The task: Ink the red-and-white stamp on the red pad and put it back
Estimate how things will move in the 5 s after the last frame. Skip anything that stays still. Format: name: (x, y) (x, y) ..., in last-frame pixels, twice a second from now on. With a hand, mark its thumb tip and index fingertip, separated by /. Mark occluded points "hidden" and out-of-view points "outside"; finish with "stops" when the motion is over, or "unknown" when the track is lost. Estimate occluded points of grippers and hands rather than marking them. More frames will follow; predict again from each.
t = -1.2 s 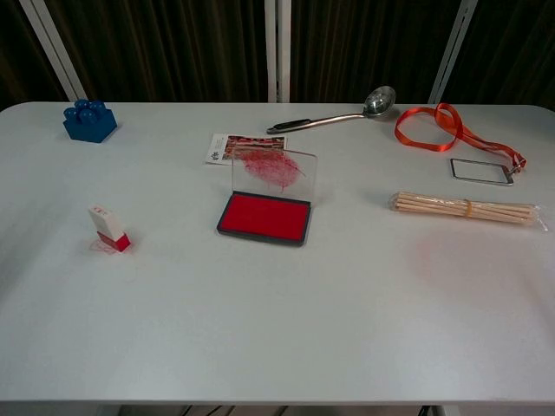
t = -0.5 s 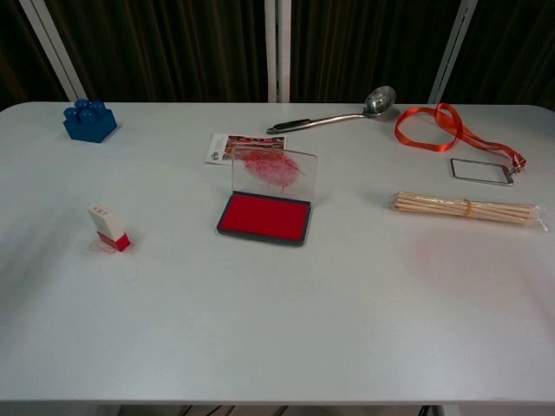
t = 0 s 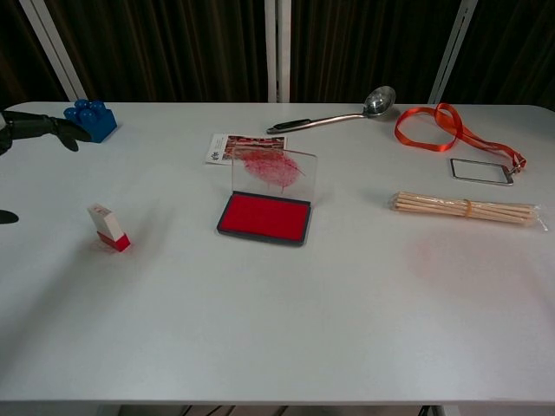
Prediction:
red-and-white stamp: (108, 228) (108, 228) (108, 228) (108, 228) (108, 227) (108, 222) (127, 199) (190, 176) (255, 188) (278, 197) (271, 201)
five-fingered robot hand: (16, 218)/(89, 140) (76, 240)/(128, 196) (88, 241)/(119, 217) (100, 237)/(123, 220) (105, 234)/(118, 223) (106, 228)/(116, 217) (127, 206)/(135, 193) (191, 182)/(199, 168) (257, 193)/(264, 179) (281, 202)/(288, 188) (275, 207)/(282, 193)

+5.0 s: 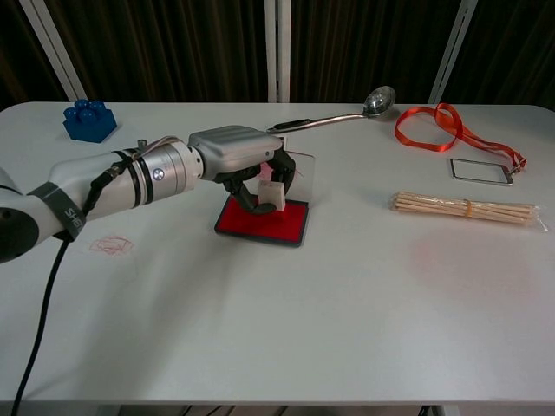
red-and-white stamp: (271, 201) (267, 191) (175, 191) (128, 207) (104, 223) (105, 226) (103, 227) (105, 226) (102, 228) stops
five-fingered robot hand: (275, 207)/(282, 193) (270, 196)/(278, 182) (177, 198)/(186, 184) (131, 214)/(139, 200) (107, 229)/(114, 216) (106, 233)/(114, 219) (105, 233)/(115, 220) (102, 229)/(120, 221) (95, 229)/(116, 219) (80, 223)/(106, 202) (56, 193)/(89, 145)

